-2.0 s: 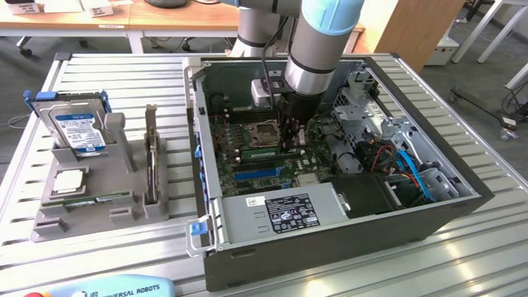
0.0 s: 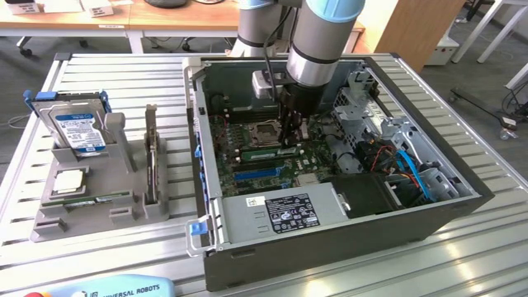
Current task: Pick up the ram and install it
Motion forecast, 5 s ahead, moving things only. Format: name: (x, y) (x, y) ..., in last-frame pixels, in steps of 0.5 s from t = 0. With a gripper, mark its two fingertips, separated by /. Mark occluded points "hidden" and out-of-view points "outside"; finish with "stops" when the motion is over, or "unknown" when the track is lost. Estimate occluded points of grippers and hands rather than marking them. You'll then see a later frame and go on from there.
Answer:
gripper: (283, 142)/(285, 147) (284, 138)/(286, 143) (285, 134)/(287, 139) (286, 130)/(288, 136) (286, 130)/(289, 135) (286, 130)/(289, 135) (286, 130)/(289, 135) (287, 132)/(288, 132) stops

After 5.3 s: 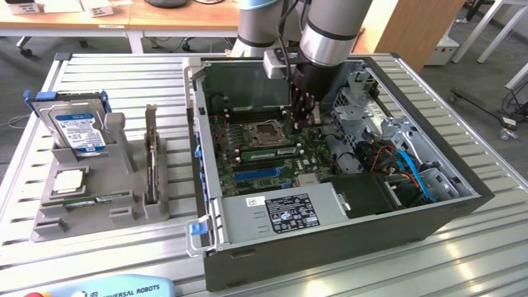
gripper: (294, 132)/(294, 132) (298, 131)/(298, 131) (302, 131)/(302, 131) (305, 131)/(305, 131) (305, 131)/(305, 131) (304, 132)/(304, 132) (304, 135)/(304, 135) (303, 136)/(303, 136) stops

